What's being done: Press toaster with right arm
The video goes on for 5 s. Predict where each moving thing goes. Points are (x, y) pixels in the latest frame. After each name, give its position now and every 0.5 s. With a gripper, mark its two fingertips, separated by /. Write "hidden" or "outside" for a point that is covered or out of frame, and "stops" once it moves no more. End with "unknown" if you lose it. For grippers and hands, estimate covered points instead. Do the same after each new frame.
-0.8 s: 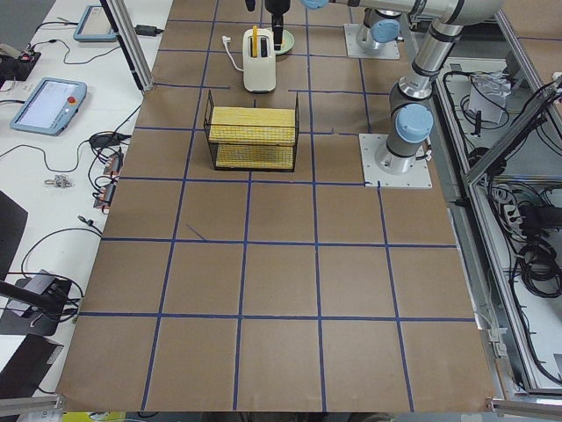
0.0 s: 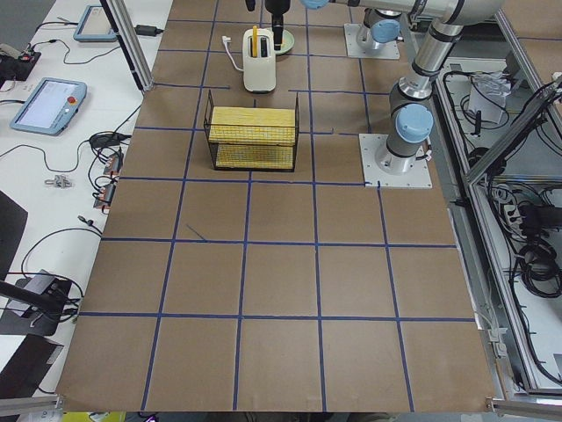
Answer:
left gripper: outside outside outside outside (259, 29)/(262, 29) (258, 32)/(260, 32) (257, 35)/(260, 35) (257, 37)/(259, 37) (257, 33)/(260, 33) (258, 25)/(261, 25) (259, 18)/(262, 18)

